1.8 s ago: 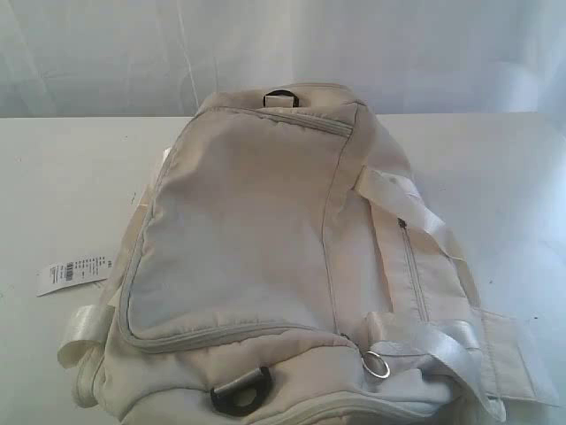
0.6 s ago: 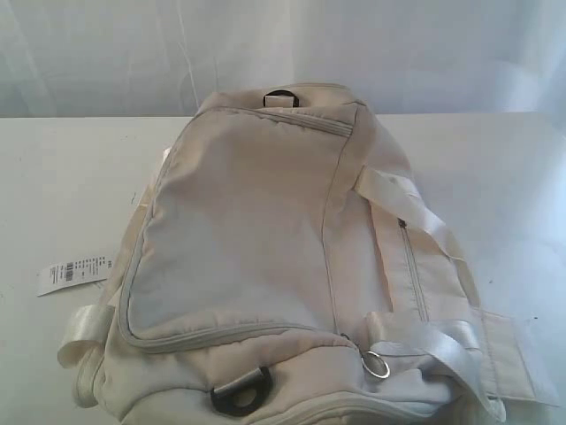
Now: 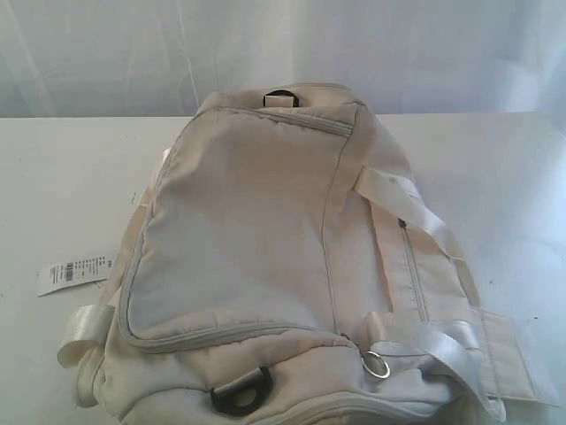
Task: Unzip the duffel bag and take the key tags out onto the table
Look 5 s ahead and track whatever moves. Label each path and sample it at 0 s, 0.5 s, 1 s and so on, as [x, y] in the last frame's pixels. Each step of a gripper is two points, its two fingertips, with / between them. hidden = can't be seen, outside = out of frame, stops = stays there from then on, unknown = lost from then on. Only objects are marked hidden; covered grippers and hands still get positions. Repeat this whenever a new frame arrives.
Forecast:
beige duffel bag: [287, 274] [287, 274] [287, 274] [287, 274] [287, 274] [286, 274] [275, 273] [232, 269] [232, 271] [232, 271] [238, 274]
robot's left gripper: outside outside outside [81, 394]/[80, 400] [109, 397]/outside [190, 381]/outside outside outside outside/[37, 372] outside/[50, 378] outside/[52, 378]
robot's right gripper: outside outside outside outside outside outside outside outside [537, 181]/[537, 181] [328, 111]/[354, 106] [334, 163]/[356, 156]

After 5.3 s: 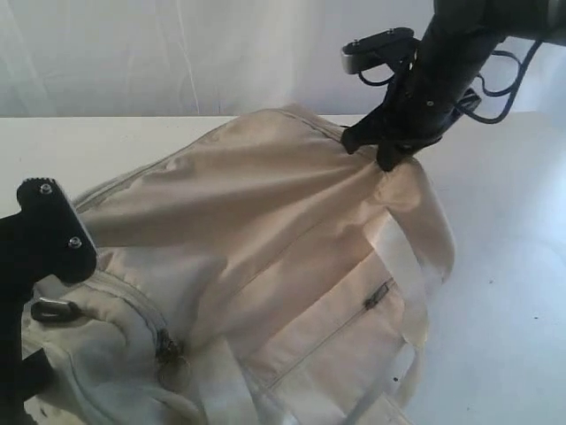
beige duffel bag: [248, 280] [310, 289] [319, 295] [324, 296] [318, 296] [304, 296] [298, 294] stops
robot's left gripper: [7, 303]/[60, 377] [19, 296]/[72, 369] [50, 276]/[97, 351] [129, 226]/[158, 313] [140, 283]/[147, 313] [98, 235]/[102, 247] [82, 237]/[86, 249] [89, 237]/[93, 249] [93, 250]/[99, 261] [94, 255]/[99, 267] [94, 255]/[99, 267]
robot's right gripper: [384, 169]/[390, 166] [483, 222]/[491, 220] [505, 317]/[513, 315] [477, 308]/[484, 307] [473, 307]/[480, 305] [460, 295]/[467, 294] [420, 214]/[453, 199] [324, 188]/[345, 169] [174, 359]/[194, 300] [144, 364]/[168, 309] [137, 345]/[155, 310]

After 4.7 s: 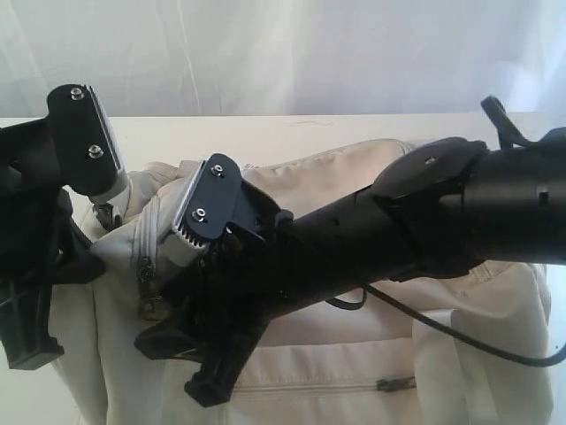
robot's left gripper: [94, 255]/[99, 267] [94, 255]/[99, 267] [94, 256]/[99, 268] [94, 257]/[99, 268] [94, 262]/[99, 274] [95, 270]/[101, 281] [98, 272]/[104, 283] [96, 274]/[101, 285] [90, 273]/[96, 284] [67, 269]/[72, 281] [57, 273]/[62, 286]
robot's right gripper: [135, 355]/[159, 304] [138, 349]/[156, 316] [148, 333]/[149, 331] [151, 312]/[153, 311] [157, 277]/[158, 276] [165, 231]/[166, 230] [153, 190]/[154, 189] [147, 181]/[148, 180] [150, 163]/[151, 163] [174, 154]/[175, 153] [168, 158]/[169, 158]

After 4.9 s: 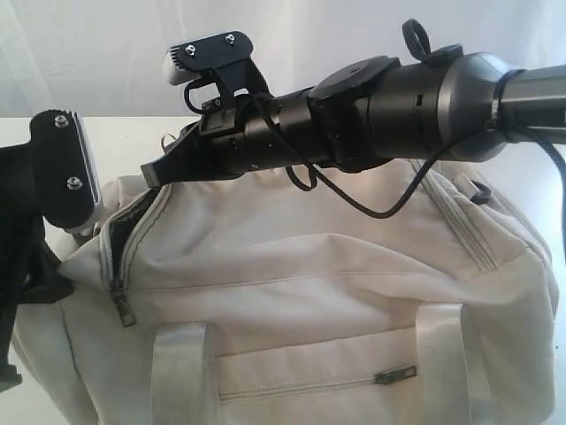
robot's left gripper: [56, 275]/[61, 287] [54, 252]/[81, 295] [76, 231]/[147, 260] [108, 229]/[180, 242] [145, 253]/[152, 255] [127, 251]/[134, 253] [127, 251]/[134, 253] [128, 250]/[136, 252] [128, 250]/[135, 253] [86, 194]/[157, 223] [136, 169]/[187, 181]
robot's right gripper: [170, 157]/[171, 157] [162, 163]/[163, 162] [155, 168]/[156, 168] [155, 168]/[156, 168] [157, 167]/[158, 166] [167, 149]/[168, 148] [199, 132]/[200, 132] [223, 136]/[224, 136] [228, 139]/[228, 139] [225, 151]/[226, 151] [219, 156]/[220, 156]

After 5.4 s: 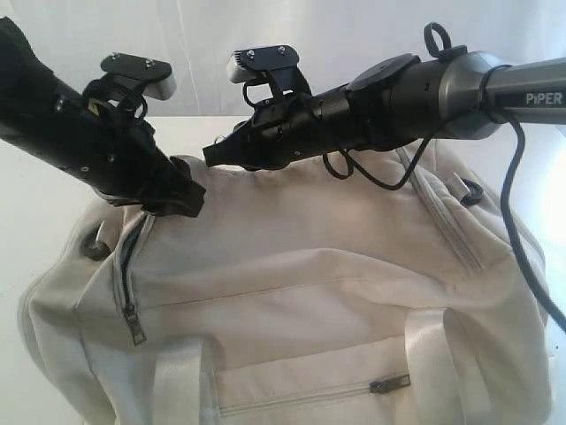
robot's left gripper: [167, 193]/[208, 202] [196, 209]/[199, 210] [179, 202]/[182, 203] [177, 203]/[181, 204] [178, 201]/[181, 202] [159, 192]/[163, 193] [152, 179]/[156, 180] [140, 209]/[183, 228] [156, 142]/[196, 158] [208, 158]/[228, 165] [197, 168]/[202, 170]
robot's right gripper: [218, 157]/[219, 157] [218, 161]/[219, 161] [232, 165]/[233, 165] [265, 139]/[266, 139] [277, 145]/[278, 145] [255, 154]/[256, 153] [282, 164]/[283, 164] [274, 156]/[275, 155] [252, 164]/[253, 164] [251, 171]/[252, 171] [262, 167]/[262, 167]

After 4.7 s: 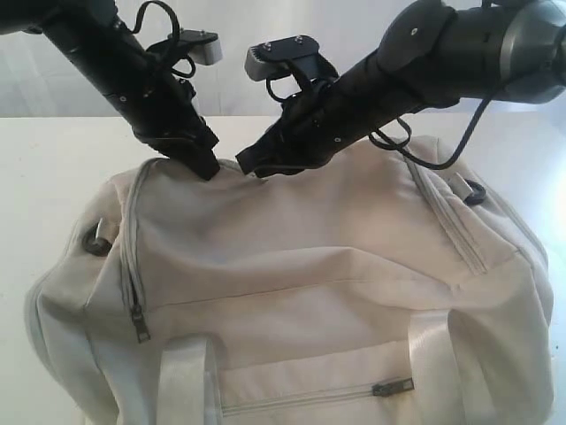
robot's left gripper: [213, 172]/[219, 174] [186, 160]/[192, 161] [180, 166]/[186, 168] [178, 168]/[183, 169] [172, 169]/[178, 171] [180, 141]/[212, 149] [321, 116]/[353, 151] [353, 139]/[381, 173] [370, 152]/[373, 156] [362, 162]/[368, 169] [357, 171]/[368, 186]
robot's right gripper: [253, 171]/[253, 171] [272, 155]/[273, 154] [321, 126]/[322, 125] [402, 112]/[402, 112] [446, 148]/[447, 148] [446, 165]/[447, 165] stops

